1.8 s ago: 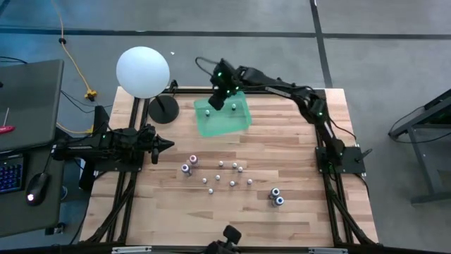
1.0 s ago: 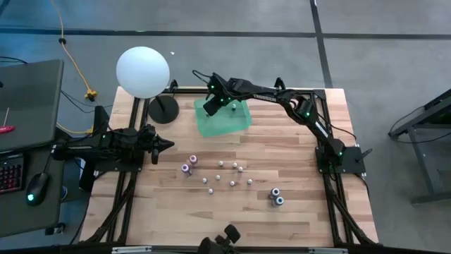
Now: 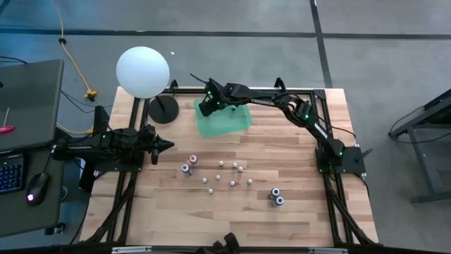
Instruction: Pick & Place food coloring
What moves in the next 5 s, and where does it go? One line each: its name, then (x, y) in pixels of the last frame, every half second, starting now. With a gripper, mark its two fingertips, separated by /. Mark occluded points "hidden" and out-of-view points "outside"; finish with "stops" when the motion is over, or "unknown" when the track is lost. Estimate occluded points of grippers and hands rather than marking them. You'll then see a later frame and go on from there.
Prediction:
right gripper: (211, 112)/(208, 116) (211, 113)/(208, 117) (212, 111)/(207, 116) (210, 107)/(205, 113) (211, 90)/(205, 97) (234, 91)/(229, 98) (247, 121)/(242, 130) (254, 152)/(252, 161) (254, 167)/(252, 176) (252, 172)/(251, 180) (252, 177)/(252, 186)

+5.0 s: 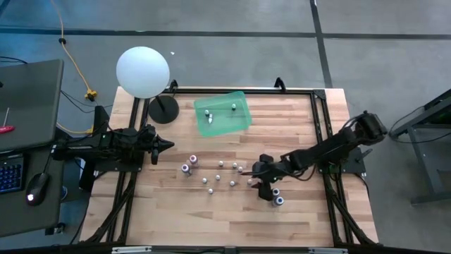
small white-capped food coloring bottle: (249, 182) (249, 182) (249, 182) (249, 180) (243, 155) (237, 116) hidden hidden hidden hidden hidden
right gripper: (252, 177)/(252, 186) (249, 177)/(249, 186) (249, 179)/(249, 185) (249, 177)/(248, 183) (244, 152)/(242, 157) (239, 114)/(236, 119) (226, 113)/(224, 117) (215, 114)/(212, 117) stops

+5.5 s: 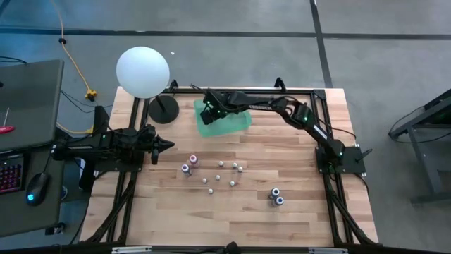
right gripper: (214, 114)/(211, 117) (215, 114)/(212, 118) (216, 111)/(211, 119) (213, 109)/(208, 117) (226, 124)/(222, 133) (240, 153)/(238, 162) (247, 173)/(247, 182) (256, 181)/(258, 191) (265, 189)/(270, 199) (270, 194)/(277, 204) (269, 185)/(274, 197)

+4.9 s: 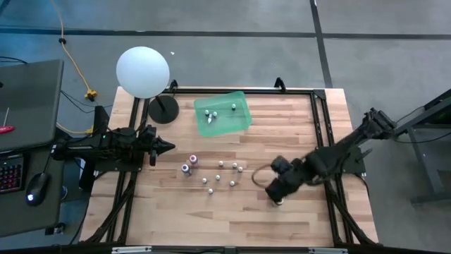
large dark-topped food coloring bottle: hidden (273, 193) hidden hidden hidden hidden hidden hidden (242, 115) (221, 98) (231, 98)
right gripper: (268, 186)/(274, 198) (269, 181)/(273, 194) (269, 184)/(273, 197) (268, 187)/(273, 198) (269, 189)/(273, 198) (269, 189)/(272, 197) (266, 181)/(269, 189) (257, 156)/(258, 163) (247, 111)/(245, 119) (225, 94)/(222, 101) (233, 96)/(229, 102)

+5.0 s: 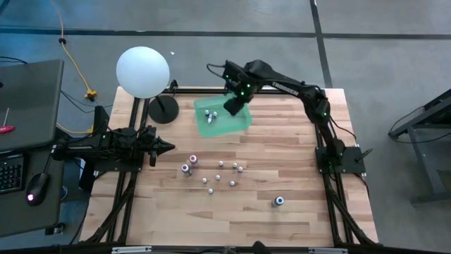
large dark-topped food coloring bottle: (231, 98) hidden hidden hidden (242, 119) stops
right gripper: (233, 96)/(229, 102) (240, 107)/(236, 114) (242, 110)/(237, 116) (244, 113)/(239, 119) (245, 115)/(240, 121) (245, 116)/(240, 121) (246, 116)/(241, 122) (247, 115)/(240, 122) (247, 115)/(238, 123) (246, 110)/(238, 118) (249, 97)/(241, 106)

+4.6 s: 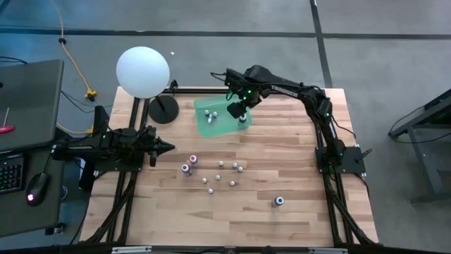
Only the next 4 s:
right gripper: (246, 109)/(237, 117) (249, 95)/(242, 103) (272, 110)/(266, 120) (295, 126)/(290, 136) (289, 159)/(289, 170) (283, 193)/(288, 204) (276, 195)/(283, 207) (273, 197)/(280, 208) (273, 198)/(279, 207)

